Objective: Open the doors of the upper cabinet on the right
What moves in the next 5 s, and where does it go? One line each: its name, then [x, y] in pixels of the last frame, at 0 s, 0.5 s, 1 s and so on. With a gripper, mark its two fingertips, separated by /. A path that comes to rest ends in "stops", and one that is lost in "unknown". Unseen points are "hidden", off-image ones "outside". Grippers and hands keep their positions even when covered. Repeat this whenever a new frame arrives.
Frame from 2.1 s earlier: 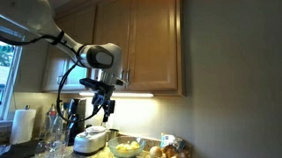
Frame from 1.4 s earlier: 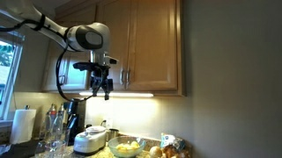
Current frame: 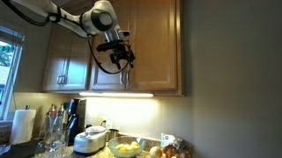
gripper: [132, 68]/[121, 69] [135, 71]/[124, 72] [135, 75]/[124, 76] [129, 78]/[123, 77] [128, 77]/[127, 77] [130, 77]/[125, 77] [132, 76]/[122, 77] [132, 76]/[122, 77] [133, 76]/[122, 77] [134, 75]/[123, 76] [136, 76]/[125, 77]

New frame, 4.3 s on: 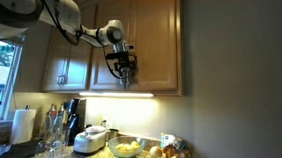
gripper: [133, 76]/[122, 77] [136, 74]/[125, 76] [134, 79]/[126, 80] [132, 79]/[127, 80] [130, 79]/[128, 79] [128, 78]/[126, 79] [125, 74]/[123, 75] [134, 65]/[131, 66] [150, 57]/[139, 64] [141, 65]/[123, 76] [125, 78]/[106, 85]

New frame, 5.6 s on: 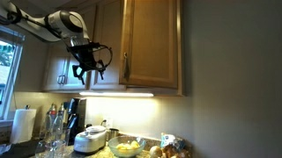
wooden cabinet door with metal handle: [149, 40] [149, 40] [150, 40] [157, 39] [175, 39] [186, 39] [183, 39] [185, 39] [187, 40] stops
gripper: [102, 80]/[85, 85] [122, 75]/[110, 82] [136, 67]/[126, 77] [147, 58]/[136, 71] [158, 53]/[144, 69] [139, 68]/[126, 77] [131, 77]/[119, 82] [125, 81]/[113, 83] [127, 82]/[116, 83] [127, 81]/[120, 82] [127, 81]/[120, 82]

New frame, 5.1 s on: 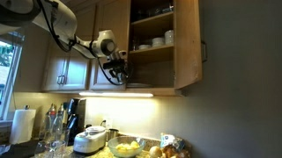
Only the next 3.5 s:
wooden cabinet door with metal handle: [111, 44] [107, 44] [103, 43] [98, 42] [86, 42] [77, 41] [75, 42] [72, 43]
gripper: [127, 80]/[119, 82] [124, 79]/[116, 81] [117, 76]/[109, 79] [102, 73]/[92, 76] [78, 72]/[68, 74] [61, 75]/[51, 76] [78, 82]/[63, 83] [100, 94]/[86, 95]

